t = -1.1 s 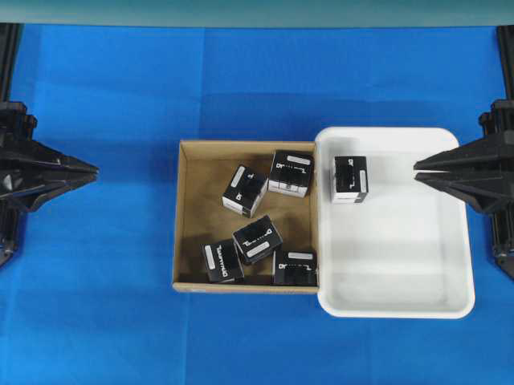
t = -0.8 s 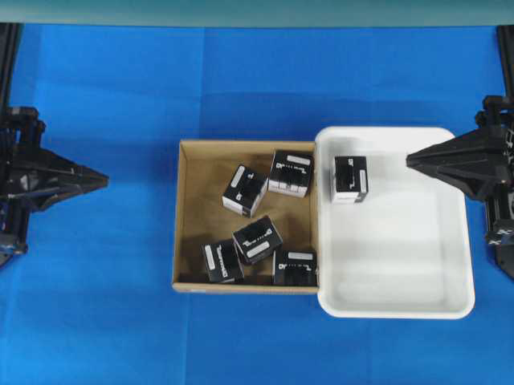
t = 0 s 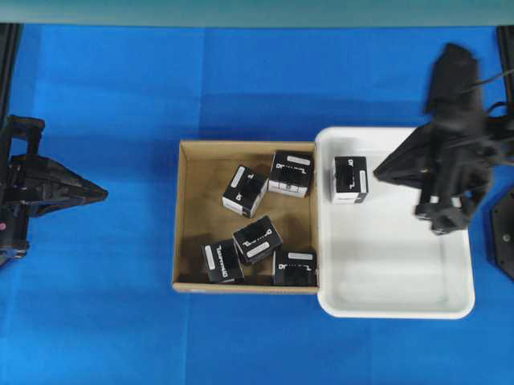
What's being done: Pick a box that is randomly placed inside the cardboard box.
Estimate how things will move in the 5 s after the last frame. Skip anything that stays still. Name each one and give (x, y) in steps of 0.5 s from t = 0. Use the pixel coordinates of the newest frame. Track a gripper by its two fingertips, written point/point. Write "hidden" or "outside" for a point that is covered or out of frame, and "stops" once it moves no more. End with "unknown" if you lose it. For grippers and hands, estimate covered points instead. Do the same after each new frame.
robot's right gripper: (379, 176)/(379, 176) (332, 164)/(332, 163) (292, 160)/(292, 160) (285, 176)/(291, 154) (271, 189)/(282, 142) (283, 192)/(292, 145) (281, 194)/(290, 147) (277, 199)/(285, 152) (273, 213)/(280, 166) (273, 211)/(280, 167) (272, 199)/(277, 170)

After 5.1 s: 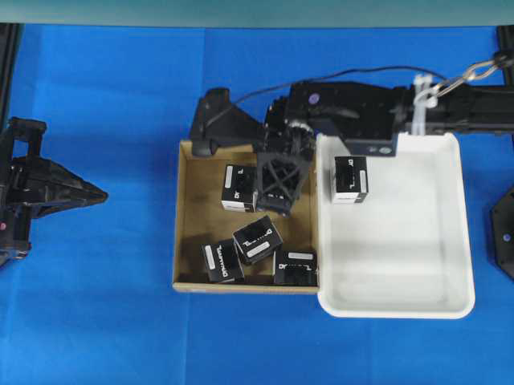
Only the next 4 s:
small black and white box: hidden (331, 132) (401, 145) (409, 166) (400, 176) (395, 178) stops
robot's right gripper: (268, 194)/(274, 164) (320, 150)/(327, 116) (391, 164)/(394, 130) (407, 185)/(406, 153) (396, 195)/(395, 165) (391, 197)/(390, 166) (385, 203)/(384, 154) (379, 181)/(386, 129) (387, 165)/(396, 106)

